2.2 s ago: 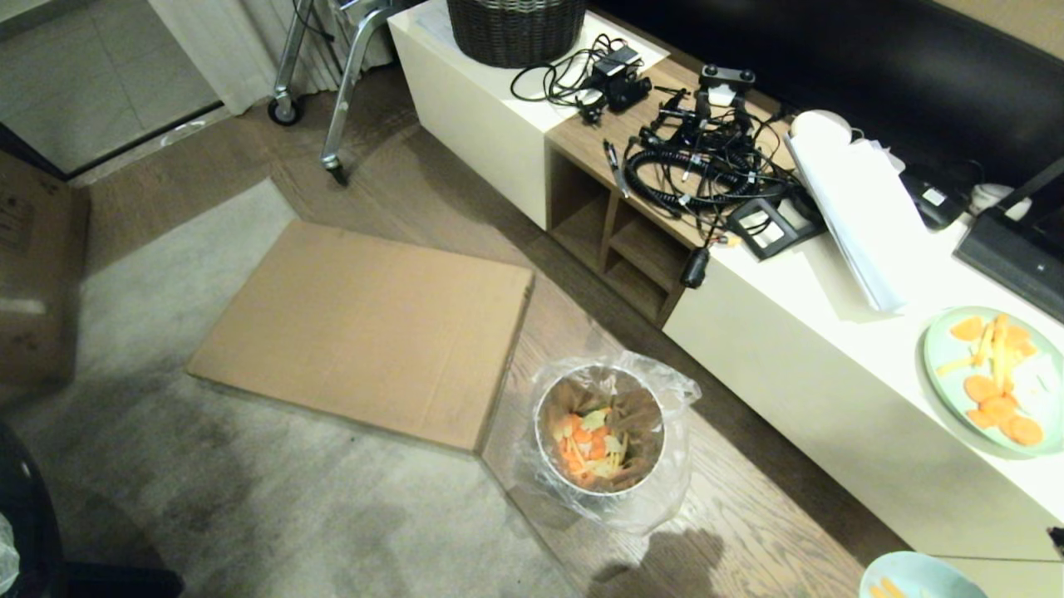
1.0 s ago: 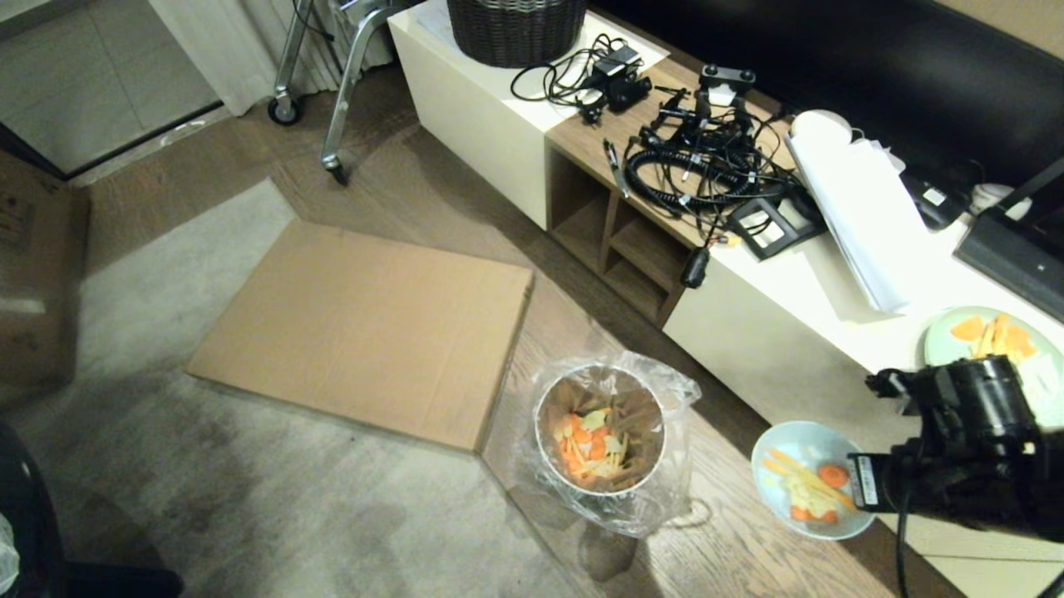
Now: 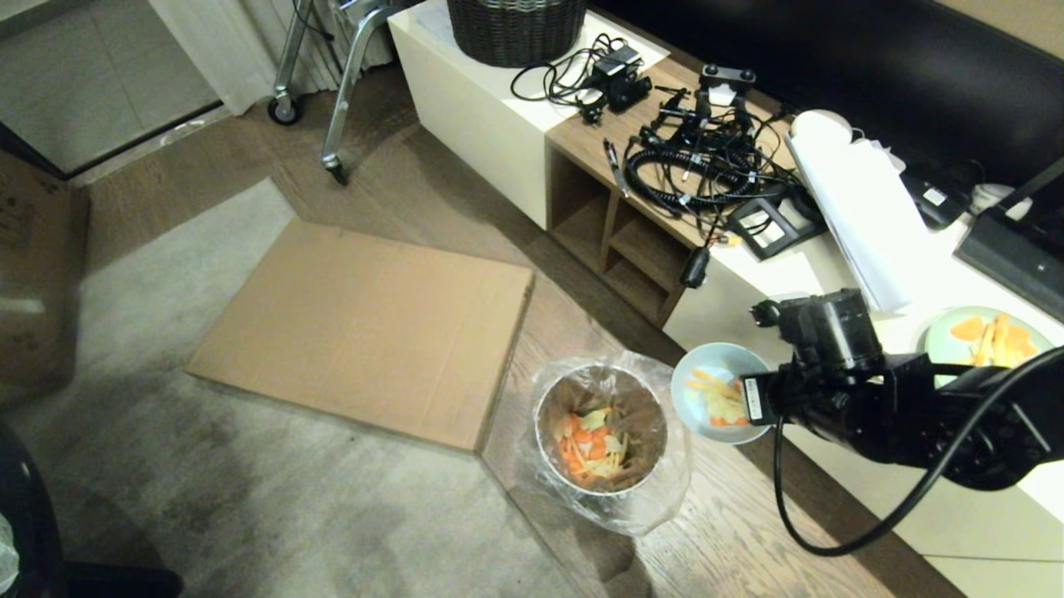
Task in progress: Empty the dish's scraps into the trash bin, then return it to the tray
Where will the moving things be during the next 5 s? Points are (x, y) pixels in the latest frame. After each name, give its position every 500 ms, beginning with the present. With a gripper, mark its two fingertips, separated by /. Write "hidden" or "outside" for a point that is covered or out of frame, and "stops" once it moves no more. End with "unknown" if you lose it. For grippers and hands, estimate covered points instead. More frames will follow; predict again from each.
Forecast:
light blue bowl: (723, 392) (695, 369) (666, 374) (644, 371) (636, 353) (623, 359) (613, 343) (604, 339) (593, 341) (591, 335) (592, 326)
vegetable scraps: (720, 399) (693, 371) (663, 375) (639, 373) (629, 358) (615, 362) (603, 346) (594, 344) (586, 346) (585, 339) (588, 330)
robot's right gripper: (763, 384)/(765, 384) (732, 347)/(735, 346) (697, 347)/(699, 345) (673, 340)/(675, 338) (666, 323)/(668, 321) (644, 330)/(646, 328) (638, 319)/(639, 317) (627, 304)/(628, 303) (612, 306)/(613, 304) (617, 301)/(618, 298) (618, 296)/(620, 294)

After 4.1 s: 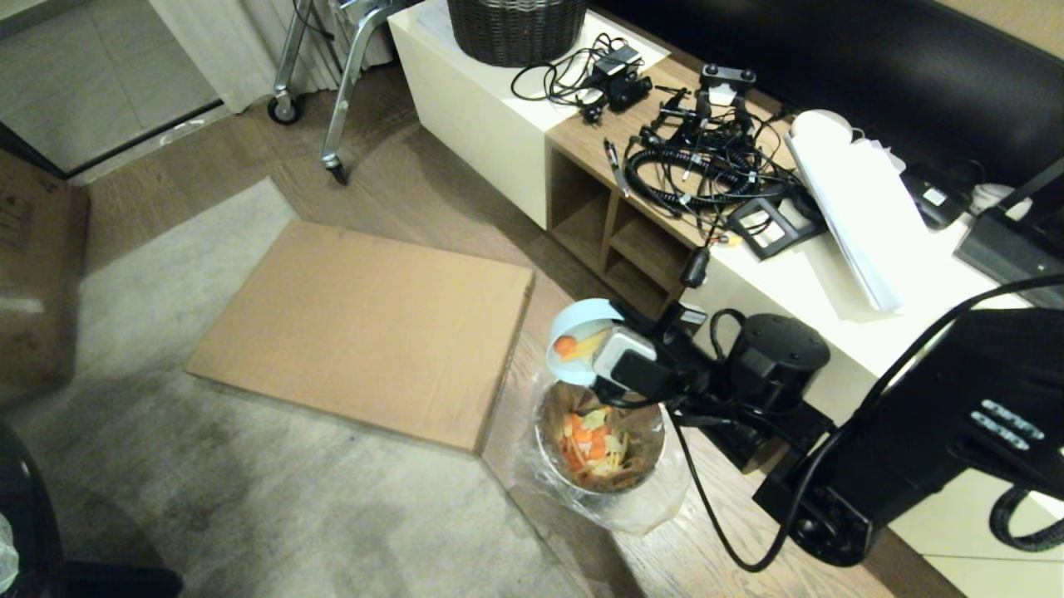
light blue bowl: (590, 342) (591, 333) (593, 323) (594, 318) (598, 328) (600, 333) (597, 322) (594, 311) (588, 311) (590, 320) (614, 306)
vegetable scraps: (583, 346) (586, 337) (588, 328) (591, 323) (597, 335) (603, 349) (610, 372) (616, 395) (598, 439) stops
robot's right gripper: (612, 307)/(613, 305) (616, 299)/(617, 297) (621, 293)/(622, 291) (614, 279)/(616, 276) (612, 291)/(613, 288) (616, 296)/(617, 294) (613, 301)/(614, 298) (607, 277)/(608, 274) (600, 277)/(601, 275) (600, 284)/(601, 282) (629, 269)/(630, 267)

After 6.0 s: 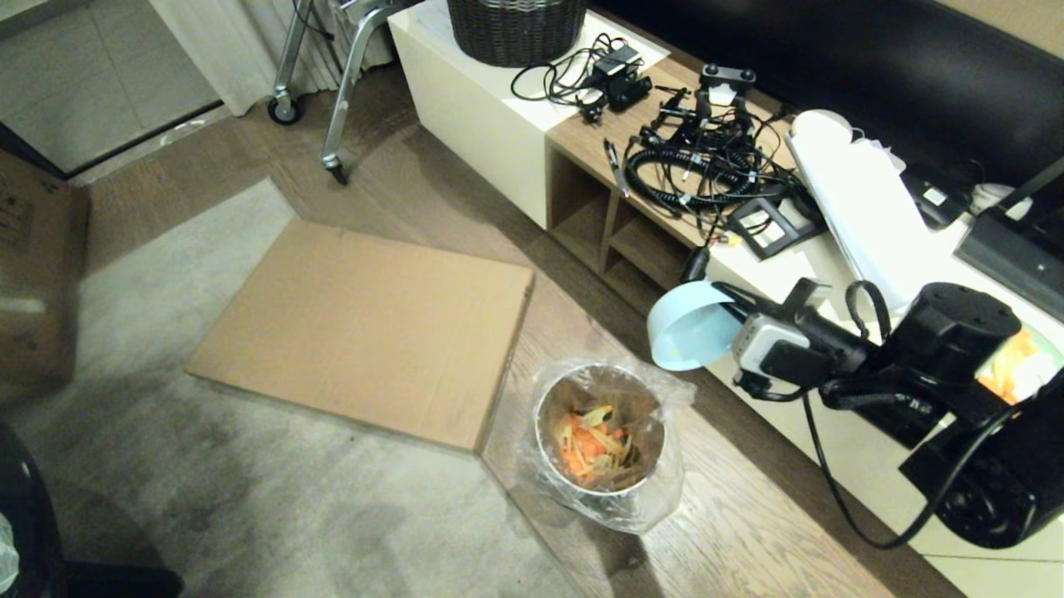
light blue bowl: (695, 326) (743, 369) (786, 401) (851, 465) (898, 515) (934, 551) (971, 588) (988, 596) (998, 596) (1007, 596) (1020, 596)
robot's right gripper: (715, 288)/(716, 286) (772, 332)/(773, 330) (818, 362)/(820, 361) (892, 442)/(895, 441) (940, 510)/(943, 510) outside outside outside outside outside outside

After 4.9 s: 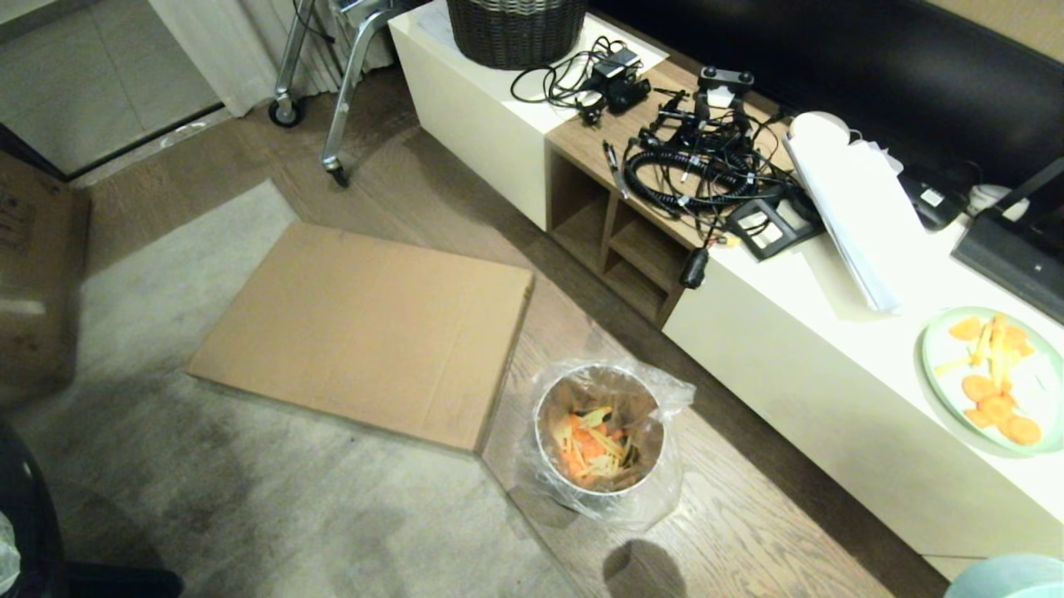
vegetable scraps: (595, 440) (595, 440) (595, 440) (595, 440) (595, 440) (595, 440) (595, 440) (595, 440) (595, 439) (593, 425) (589, 375)

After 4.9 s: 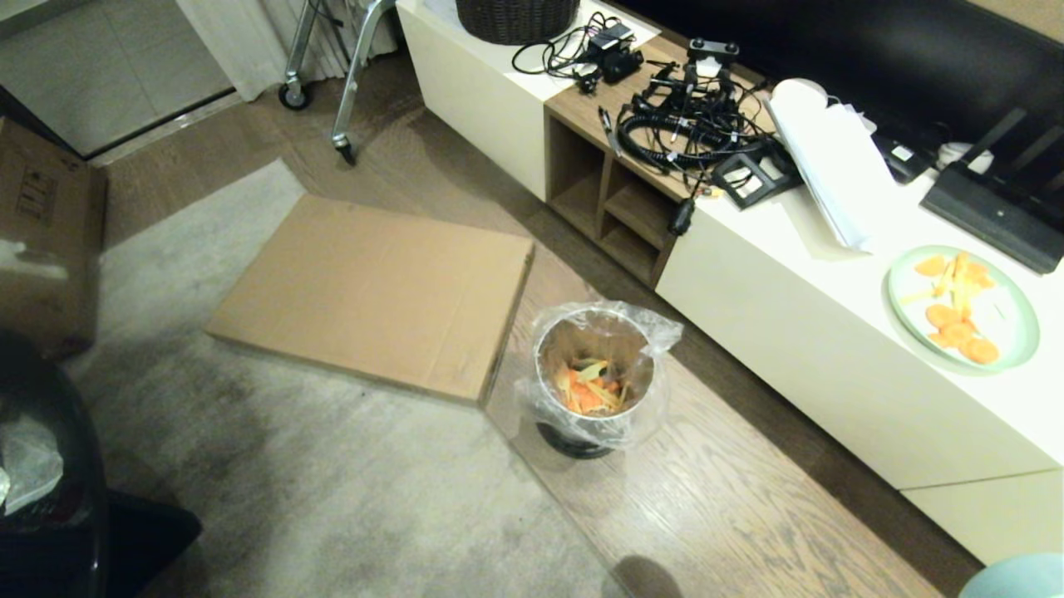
vegetable scraps: (590, 387) (587, 342) (583, 300) (583, 287) (583, 287) (583, 287) hidden hidden hidden hidden hidden

